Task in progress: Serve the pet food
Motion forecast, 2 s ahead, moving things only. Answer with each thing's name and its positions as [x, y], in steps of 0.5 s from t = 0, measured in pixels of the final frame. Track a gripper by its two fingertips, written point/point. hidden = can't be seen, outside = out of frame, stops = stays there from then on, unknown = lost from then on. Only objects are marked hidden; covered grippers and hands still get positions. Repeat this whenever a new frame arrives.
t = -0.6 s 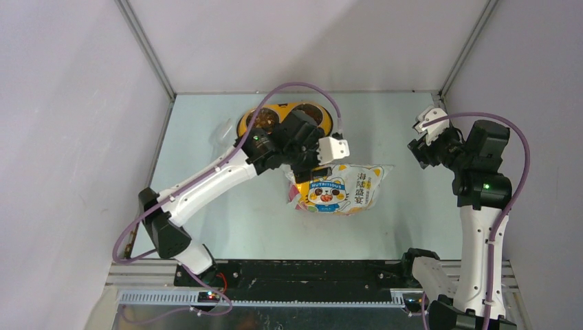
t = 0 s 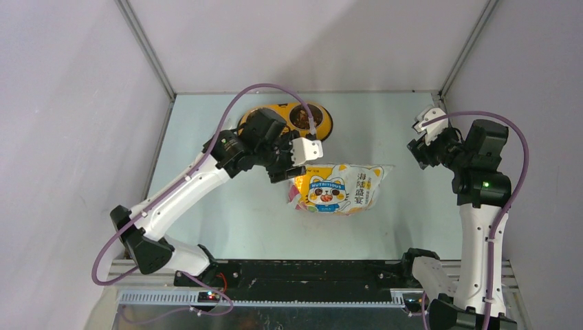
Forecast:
robot's left gripper: [289, 154]/[293, 174] [290, 164]/[290, 164] [265, 133]/[277, 162] [189, 136]/[220, 148] [185, 170]/[214, 175]
robot's right gripper: [409, 145]/[425, 130] [408, 146]/[424, 130] [399, 153]/[423, 130] [411, 155]/[443, 142] [412, 174]/[447, 168]

